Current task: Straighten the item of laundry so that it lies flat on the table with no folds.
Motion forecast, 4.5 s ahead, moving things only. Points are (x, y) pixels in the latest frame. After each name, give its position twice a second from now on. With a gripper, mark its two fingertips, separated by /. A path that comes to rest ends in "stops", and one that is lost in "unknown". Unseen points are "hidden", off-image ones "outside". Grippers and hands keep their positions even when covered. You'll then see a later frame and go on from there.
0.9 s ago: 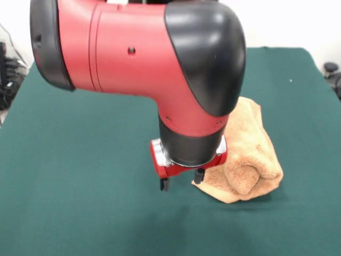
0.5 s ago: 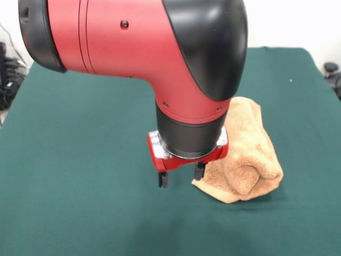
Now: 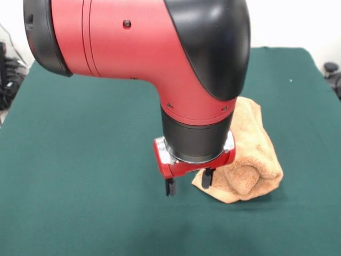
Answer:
gripper: (204, 186)/(178, 191) (207, 188)/(182, 194) (208, 189)/(183, 194) (212, 193)/(189, 199) (212, 192)/(189, 198) (212, 190)/(190, 195) (221, 176)/(198, 182) (223, 173)/(200, 179) (214, 172)/(191, 177) (216, 173)/(193, 178)

